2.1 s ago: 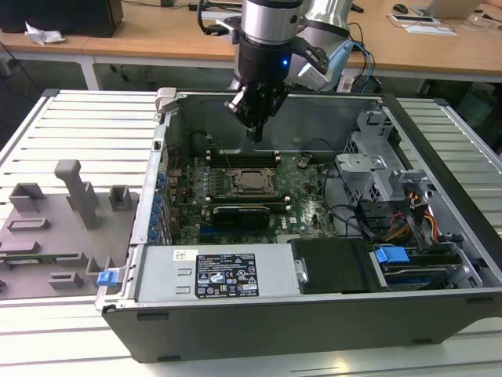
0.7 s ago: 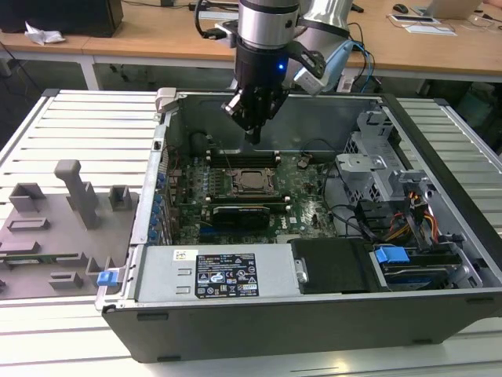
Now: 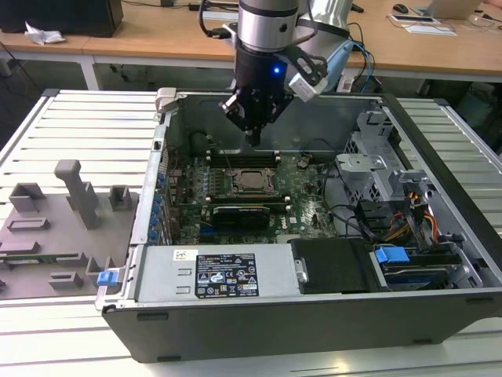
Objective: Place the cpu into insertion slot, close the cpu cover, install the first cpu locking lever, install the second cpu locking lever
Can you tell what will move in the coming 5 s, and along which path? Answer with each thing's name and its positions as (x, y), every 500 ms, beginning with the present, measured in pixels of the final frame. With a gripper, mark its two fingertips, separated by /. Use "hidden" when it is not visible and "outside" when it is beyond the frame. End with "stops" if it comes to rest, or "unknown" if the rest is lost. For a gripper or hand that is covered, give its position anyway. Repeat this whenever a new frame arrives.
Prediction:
gripper: (252, 145)/(252, 145) (253, 145)/(252, 145) (251, 145)/(250, 145) (244, 146)/(243, 146) (242, 147)/(241, 147) (242, 149)/(242, 149) (227, 151)/(227, 151) (221, 155)/(220, 155) (216, 155)/(215, 155) stops

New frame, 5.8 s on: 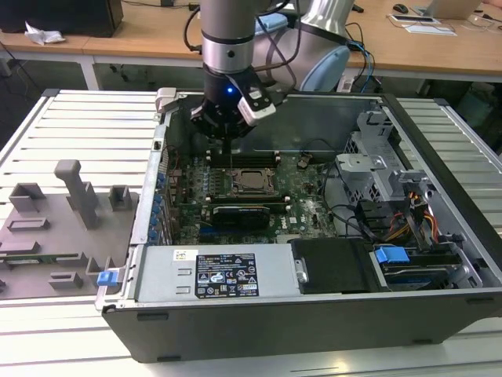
first metal CPU locking lever: (231, 156) (238, 159) (245, 161) (248, 162) (248, 162) (248, 162) (248, 163) (249, 165) (250, 166) stops
gripper: (225, 153)/(225, 153) (237, 155)/(237, 155) (243, 155)/(243, 156) (243, 152)/(243, 152) (246, 154)/(246, 154) (248, 156)/(247, 156) (251, 157)/(251, 157) (254, 158)/(254, 158) (256, 161)/(256, 161) (257, 163)/(257, 163) (257, 165)/(257, 165)

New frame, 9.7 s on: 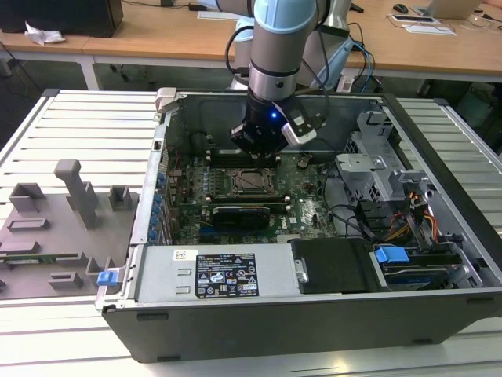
gripper: (259, 166)/(258, 166) (259, 167)/(259, 167) (259, 168)/(259, 168) (259, 169)/(259, 169) (261, 158)/(260, 158) (261, 159)/(261, 159) (262, 167)/(261, 167) (263, 174)/(262, 174) (262, 181)/(262, 181) (255, 184)/(255, 184) (245, 186)/(245, 186)

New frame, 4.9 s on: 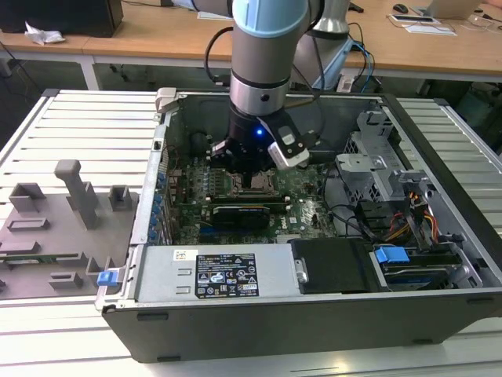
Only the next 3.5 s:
gripper: (246, 186)/(246, 186) (243, 189)/(243, 189) (239, 193)/(239, 193) (236, 193)/(236, 193) (234, 195)/(234, 195) (233, 196)/(232, 196) stops

